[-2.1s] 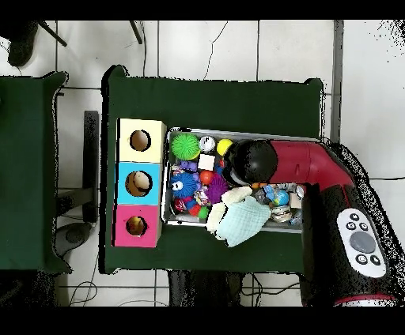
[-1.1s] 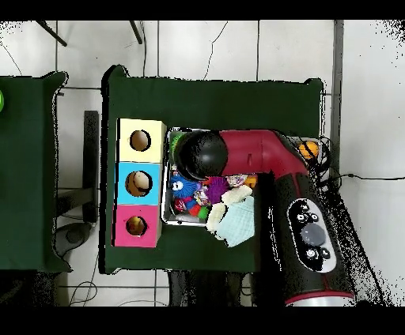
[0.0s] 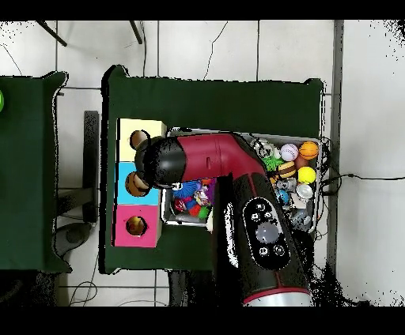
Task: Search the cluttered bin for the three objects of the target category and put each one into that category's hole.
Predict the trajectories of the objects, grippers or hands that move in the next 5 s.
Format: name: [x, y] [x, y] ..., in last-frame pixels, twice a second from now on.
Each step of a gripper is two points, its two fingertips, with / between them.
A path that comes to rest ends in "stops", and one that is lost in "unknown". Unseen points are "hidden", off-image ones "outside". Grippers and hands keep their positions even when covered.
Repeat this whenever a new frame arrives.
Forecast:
gripper: [179, 158]/[179, 158] [169, 168]/[169, 168] [152, 177]/[152, 177] [148, 177]/[148, 177] [160, 190]/[160, 190] [168, 200]/[168, 200] [170, 199]/[170, 199] [167, 206]/[167, 206] [157, 216]/[157, 216] [151, 214]/[151, 214] [150, 212]/[150, 212]

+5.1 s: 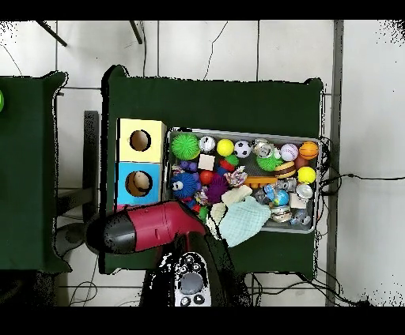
gripper: [150, 213]/[150, 213] [149, 228]/[149, 228] [145, 243]/[145, 243] [139, 251]/[139, 251] [132, 256]/[132, 256] [128, 261]/[128, 261] [128, 261]/[128, 261] [127, 256]/[127, 256] [126, 256]/[126, 256] [129, 253]/[129, 253] [127, 243]/[127, 243]

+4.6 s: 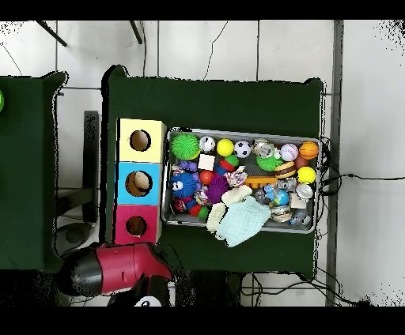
gripper: [129, 251]/[129, 251] [127, 242]/[127, 242] [124, 236]/[124, 236] [122, 232]/[122, 232] [130, 227]/[130, 227] [139, 223]/[139, 223] [139, 223]/[139, 223] [133, 220]/[145, 226] [133, 220]/[145, 226] [133, 218]/[145, 224] [134, 216]/[146, 222]

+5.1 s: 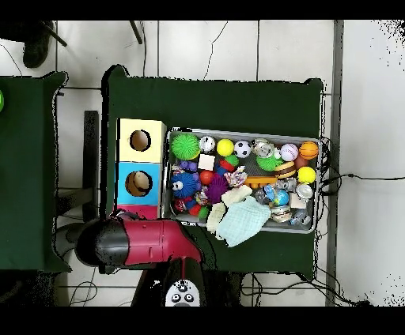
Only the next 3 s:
gripper: [135, 216]/[147, 222] [141, 211]/[153, 218] [155, 192]/[166, 200] [175, 169]/[186, 178] [201, 150]/[212, 160] [224, 147]/[235, 157] [230, 145]/[241, 154]

